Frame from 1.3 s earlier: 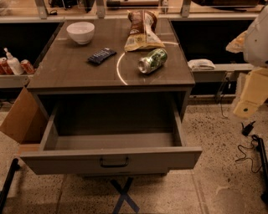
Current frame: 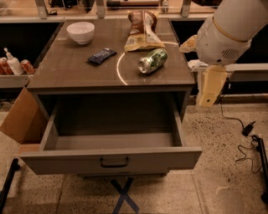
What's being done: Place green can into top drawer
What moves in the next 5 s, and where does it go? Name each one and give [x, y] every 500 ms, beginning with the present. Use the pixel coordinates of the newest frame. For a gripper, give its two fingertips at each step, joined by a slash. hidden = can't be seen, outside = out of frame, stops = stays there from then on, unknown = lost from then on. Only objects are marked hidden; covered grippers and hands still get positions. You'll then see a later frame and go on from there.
robot gripper with yellow fingers: [180, 50]/[202, 109] [173, 43]/[196, 101] [166, 40]/[191, 93] [158, 36]/[184, 82] [151, 35]/[175, 78] [147, 37]/[169, 78] [146, 40]/[167, 79] [146, 46]/[165, 80] [148, 56]/[158, 76] [148, 52]/[157, 72] [148, 55]/[157, 76]

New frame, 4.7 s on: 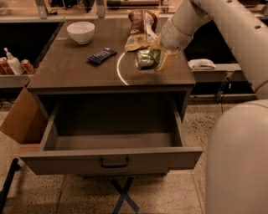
green can: [152, 59] [152, 66] [152, 73] [151, 83] [146, 100] [144, 105] [142, 110] [141, 118] [139, 122] [138, 124] [136, 126]
robot gripper with yellow fingers: [148, 51]/[157, 71] [148, 58]/[157, 78] [147, 64]/[157, 86] [145, 75]/[155, 96] [141, 93]/[151, 112] [139, 98]/[149, 117] [138, 103]/[147, 122] [138, 110]/[145, 129] [137, 115]/[142, 132] [136, 117]/[139, 134] [135, 120]/[136, 136]

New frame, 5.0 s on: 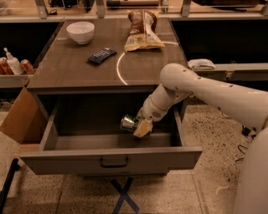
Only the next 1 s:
green can: [136, 126] [136, 131] [134, 143]
robot gripper with yellow fingers: [135, 120]/[136, 136] [139, 117]/[138, 139] [147, 105]/[145, 144]

